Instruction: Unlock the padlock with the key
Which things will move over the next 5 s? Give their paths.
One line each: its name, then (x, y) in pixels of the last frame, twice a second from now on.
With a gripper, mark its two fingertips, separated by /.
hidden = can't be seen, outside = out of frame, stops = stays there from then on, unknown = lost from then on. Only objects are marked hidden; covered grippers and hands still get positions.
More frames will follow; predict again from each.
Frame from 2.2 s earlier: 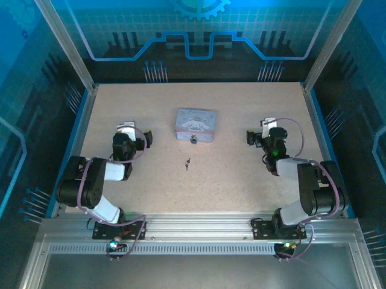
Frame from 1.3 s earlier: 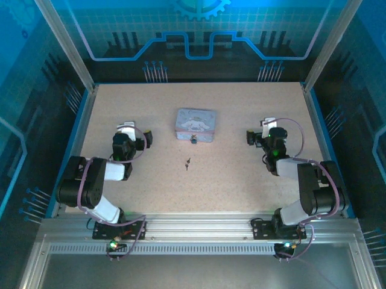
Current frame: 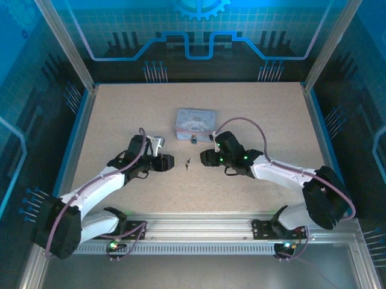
small keys on a ring: (188, 164) (188, 164) (188, 164) (188, 164) (188, 164) hidden hidden hidden (198, 141) stops
robot's left gripper: (165, 161)/(174, 161) (184, 164)/(189, 166) (184, 162)/(190, 165) (185, 163)/(188, 164) (188, 162)/(188, 162) (191, 164)/(192, 164) (194, 152)/(194, 152) (197, 142)/(197, 142) (195, 140)/(195, 140) stops
robot's right gripper: (203, 156)/(214, 153) (209, 160)/(217, 159) (217, 162)/(226, 162) (218, 163)/(227, 163) (219, 159)/(229, 160) (218, 160)/(227, 161) (218, 149)/(225, 150) (202, 136)/(204, 136) (199, 136)/(203, 136) (198, 135)/(202, 136) (197, 134)/(197, 134)

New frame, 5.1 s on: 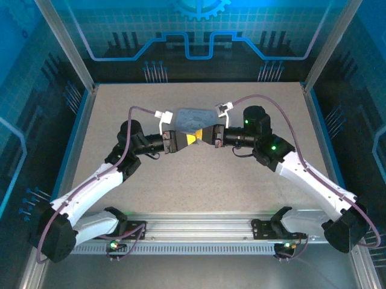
small keys on a ring: (197, 139) (195, 140) (194, 140) (195, 141) (195, 141) (195, 140) (184, 140) (177, 142) (175, 133) (173, 124) (173, 124)
robot's left gripper: (194, 138)/(195, 138) (192, 138)/(192, 139) (194, 137)/(192, 137) (194, 139)/(193, 139) (194, 140)/(193, 140) (194, 139)/(194, 139) (183, 141)/(183, 141) (175, 144)/(175, 144) (169, 128)/(169, 128) (170, 123)/(170, 123) (170, 123)/(170, 123)
robot's right gripper: (197, 134)/(197, 134) (194, 135)/(194, 135) (194, 134)/(194, 134) (194, 136)/(194, 136) (194, 134)/(195, 134) (193, 135)/(194, 134) (199, 132)/(206, 130) (192, 144)/(200, 145) (190, 143)/(198, 143) (190, 140)/(196, 140) (192, 138)/(194, 138)

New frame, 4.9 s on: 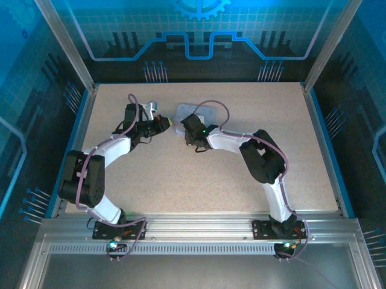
small keys on a ring: (173, 124) (173, 125) hidden hidden hidden hidden (166, 126) (166, 127) (168, 140) (179, 157) (181, 156)
light blue cartoon tin box: (195, 120) (194, 120) (195, 120) (193, 120) (193, 119) (193, 119) (193, 118) (193, 120) (192, 125) (189, 128) (188, 129)
robot's left gripper: (170, 123)/(170, 123) (170, 124)/(170, 124) (170, 127)/(170, 127) (170, 125)/(170, 125) (168, 125)/(168, 125) (165, 127)/(165, 127) (165, 126)/(165, 126) (164, 129)/(164, 129) (165, 143)/(165, 143) (177, 160)/(177, 160) (179, 160)/(179, 160)
robot's right gripper: (192, 138)/(195, 138) (192, 142)/(192, 142) (185, 133)/(196, 134) (188, 137)/(199, 137) (185, 135)/(195, 135) (189, 135)/(196, 135) (191, 135)/(194, 135) (189, 139)/(192, 138) (188, 144)/(191, 145) (186, 147)/(189, 147) (184, 143)/(188, 144)

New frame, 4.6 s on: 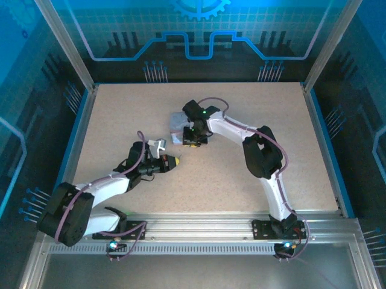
small keys on a ring: (180, 158) (182, 155) (183, 152) (184, 149) (183, 148) (183, 148) stops
robot's left gripper: (178, 161)/(178, 161) (180, 159)/(180, 159) (180, 155)/(180, 155) (182, 154)/(182, 154) (182, 152)/(183, 152) (182, 153)/(182, 152) (182, 151)/(182, 151) stops

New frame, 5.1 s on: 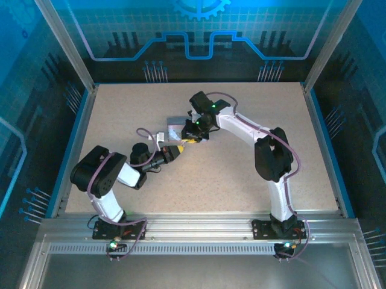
small keys on a ring: (183, 144) (184, 145) (182, 145) (182, 145) (183, 145) (184, 147) (185, 151) (186, 157) (186, 160) (186, 164) (187, 165)
small blue padlock: (186, 140) (187, 141) (186, 141) (186, 141) (186, 142) (187, 144) (188, 149) (189, 155) (189, 158) stops
light blue cartoon tin box: (188, 128) (189, 129) (188, 129) (188, 130) (188, 131) (190, 133) (191, 137) (192, 140) (190, 141) stops
robot's left gripper: (182, 148)/(182, 148) (183, 149)/(183, 149) (181, 148)/(181, 148) (181, 148)/(181, 148) (181, 146)/(181, 146) (183, 148)/(183, 148) (183, 151)/(183, 151) (185, 156)/(185, 156) (184, 161)/(184, 161) (186, 167)/(186, 167) (185, 168)/(185, 168)
robot's right gripper: (183, 141)/(186, 142) (184, 142)/(187, 143) (184, 142)/(187, 143) (183, 143)/(186, 144) (182, 142)/(185, 143) (184, 144)/(187, 145) (179, 149)/(187, 152) (181, 154)/(191, 157) (192, 165)/(202, 168) (193, 167)/(198, 172) (190, 164)/(194, 168)

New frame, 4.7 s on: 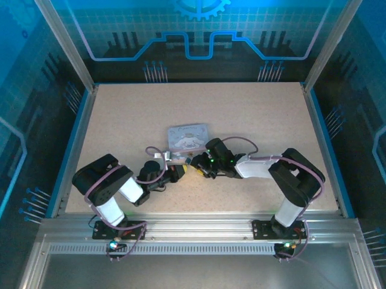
small keys on a ring: (186, 165) (187, 165) (187, 165) (186, 164) (181, 164) (181, 163) (180, 163) (177, 163) (175, 163) stops
small blue padlock: (188, 161) (189, 160) (189, 160) (186, 159) (182, 158) (182, 158) (179, 157) (177, 157) stops
light blue cartoon tin box: (188, 140) (188, 140) (188, 140) (185, 138) (183, 138) (182, 138) (178, 138) (176, 138) stops
robot's left gripper: (185, 168)/(185, 168) (186, 168)/(186, 168) (188, 168)/(188, 168) (187, 168)/(187, 168) (182, 167)/(182, 167) (182, 167)/(182, 167) (181, 166)/(181, 166) (178, 167)/(178, 167) (175, 168)/(176, 167) stops
robot's right gripper: (191, 166)/(196, 170) (191, 164)/(194, 166) (191, 161)/(195, 165) (188, 161)/(192, 164) (185, 158)/(189, 162) (181, 156)/(186, 160) (177, 155)/(181, 158) (177, 157)/(178, 158) stops

